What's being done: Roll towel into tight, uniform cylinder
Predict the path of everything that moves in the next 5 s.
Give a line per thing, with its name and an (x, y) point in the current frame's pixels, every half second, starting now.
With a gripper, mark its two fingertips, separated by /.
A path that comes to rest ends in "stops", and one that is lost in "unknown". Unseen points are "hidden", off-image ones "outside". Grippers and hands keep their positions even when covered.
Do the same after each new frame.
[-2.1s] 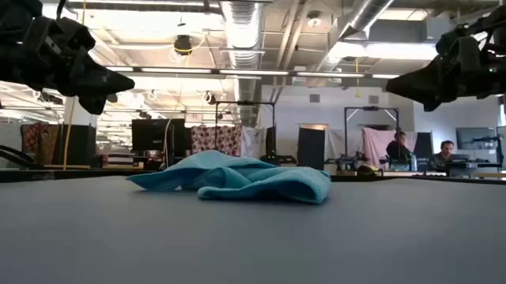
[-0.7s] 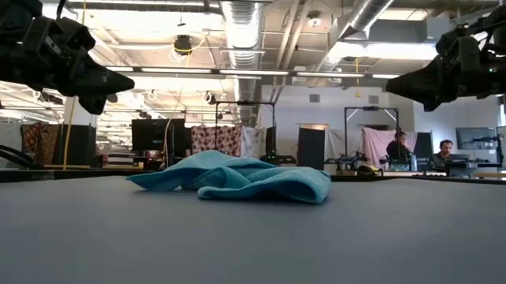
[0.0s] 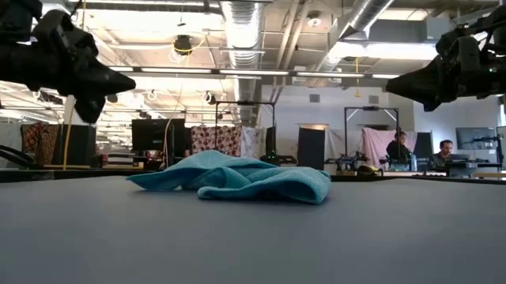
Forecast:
teal towel: (236, 177) (236, 177) (236, 177) (236, 177) (236, 177) (239, 177) (245, 176) (248, 159) (245, 135) (242, 111) (219, 140)
robot's left gripper: (133, 86)/(133, 86) (129, 79)/(129, 79) (140, 67)/(140, 67) (154, 120)/(153, 117) (152, 175)/(144, 174) (145, 197)/(137, 199) (136, 189)/(136, 189) (179, 55)/(179, 55) outside (151, 34)/(151, 34) (91, 114)/(91, 114)
robot's right gripper: (388, 86)/(386, 91) (386, 70)/(386, 74) (394, 27)/(390, 39) (358, 52)/(357, 65) (311, 98)/(308, 102) (313, 162)/(308, 162) (324, 191)/(321, 188) (300, 64)/(300, 64) outside (297, 15)/(297, 15) (310, 44)/(305, 55)

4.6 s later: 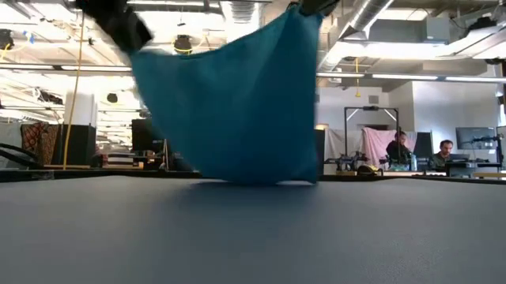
teal towel: (241, 106) (214, 149) (190, 183) (177, 184) (170, 185) stops
robot's left gripper: (132, 60)/(132, 60) (68, 124)/(68, 124) (4, 138)/(1, 137) (64, 86)/(42, 62) (236, 128)/(231, 120) (249, 163)/(241, 162) (241, 172)/(230, 173) (245, 179)/(237, 179) (243, 190)/(238, 191) (234, 181)/(234, 181) (218, 154)/(218, 154)
robot's right gripper: (301, 22)/(301, 22) (315, 50)/(309, 63) (326, 138)/(322, 145) (331, 162)/(323, 163) (333, 168)/(325, 169) (349, 185)/(340, 186) (339, 184)/(331, 184) (339, 184)/(331, 184) (345, 179)/(337, 180) (345, 158)/(337, 158) (331, 164)/(321, 164)

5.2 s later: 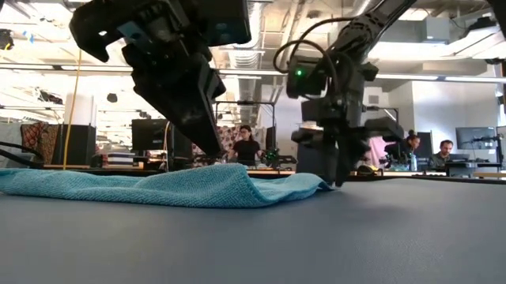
teal towel: (170, 185) (170, 185) (170, 185) (166, 183) (158, 178) (171, 177) (213, 183) (256, 188) (271, 191) (268, 194) (267, 195)
robot's left gripper: (218, 152)/(218, 152) (237, 152)/(231, 153) (241, 182)/(231, 184) (230, 191)/(218, 193) (226, 204)/(225, 204) (199, 102)/(199, 102) (130, 47)/(130, 47) outside (208, 96)/(205, 91) (268, 126)/(255, 118) (291, 183)/(281, 180)
robot's right gripper: (338, 183)/(329, 183) (337, 188)/(327, 187) (334, 188)/(325, 187) (334, 188)/(326, 187) (331, 188)/(330, 188) (350, 183)/(350, 183) (372, 183)/(372, 183) (413, 117)/(412, 117) (405, 153)/(405, 153) (401, 179)/(401, 179) (403, 184)/(403, 184)

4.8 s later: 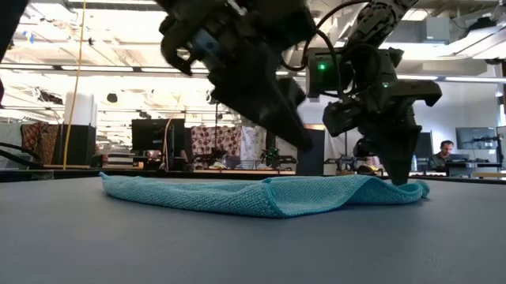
teal towel: (266, 195) (267, 194) (267, 194) (263, 183) (246, 134) (253, 95) (257, 95) (257, 154) (249, 164) (244, 166) (242, 178)
robot's left gripper: (305, 153)/(298, 149) (276, 193)/(266, 191) (259, 196)/(251, 194) (239, 123)/(239, 123) outside outside outside (156, 77)/(156, 77) (129, 82)/(129, 82) (136, 124)/(136, 124) (142, 149)/(142, 149)
robot's right gripper: (401, 184)/(401, 184) (404, 184)/(403, 184) (403, 184)/(403, 184) (427, 168)/(426, 169) (478, 100)/(478, 100) outside (318, 23)/(318, 23) (420, 126)/(419, 126) (439, 136)/(439, 136) (348, 141)/(347, 141) (343, 171)/(343, 171)

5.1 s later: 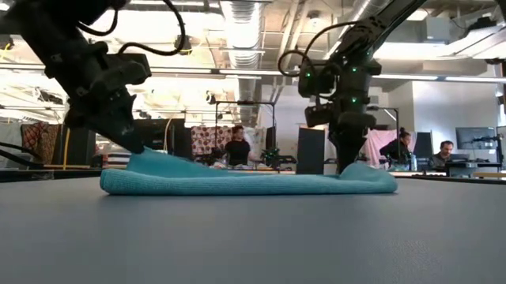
teal towel: (241, 181) (237, 182) (235, 182) (235, 182) (230, 183) (229, 183) (225, 183) stops
robot's left gripper: (141, 152)/(141, 152) (125, 163)/(125, 163) (131, 157)/(131, 157) (124, 161)/(124, 161) (116, 164)/(116, 164) (120, 161)/(120, 161) (119, 161)/(119, 161) (108, 164)/(108, 164) (110, 162)/(117, 163) (131, 124)/(139, 119) (141, 172)/(147, 167)
robot's right gripper: (342, 172)/(342, 172) (337, 159)/(336, 159) (314, 157)/(313, 157) (320, 182)/(320, 182) (317, 171)/(317, 172) (309, 171)/(310, 171) (312, 174)/(312, 174) (322, 182)/(322, 182) (304, 159)/(304, 160) (324, 146)/(324, 147) (347, 173)/(347, 174)

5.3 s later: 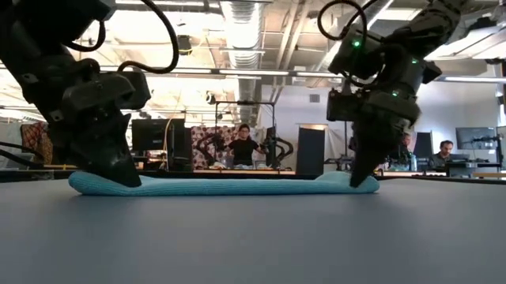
teal towel: (221, 185) (223, 186) (224, 188) (218, 188) (216, 189) (234, 191) (247, 194) (257, 196) (263, 198) (268, 198) (275, 199)
robot's left gripper: (126, 195)/(133, 192) (118, 193)/(123, 191) (108, 198)/(112, 197) (104, 168)/(105, 167) (113, 157)/(116, 153) (118, 186)/(122, 187) (153, 144)/(157, 144) (165, 161)/(171, 161) (193, 140)/(198, 137) (171, 174)/(176, 175) (206, 169)/(206, 169)
robot's right gripper: (352, 181)/(351, 182) (339, 161)/(339, 162) (367, 198)/(366, 199) (341, 131)/(341, 132) (326, 181)/(326, 182) (385, 165)/(384, 166) (344, 154)/(344, 155) (358, 195)/(357, 196) (369, 186)/(369, 187) (352, 173)/(351, 174) (361, 171)/(360, 172)

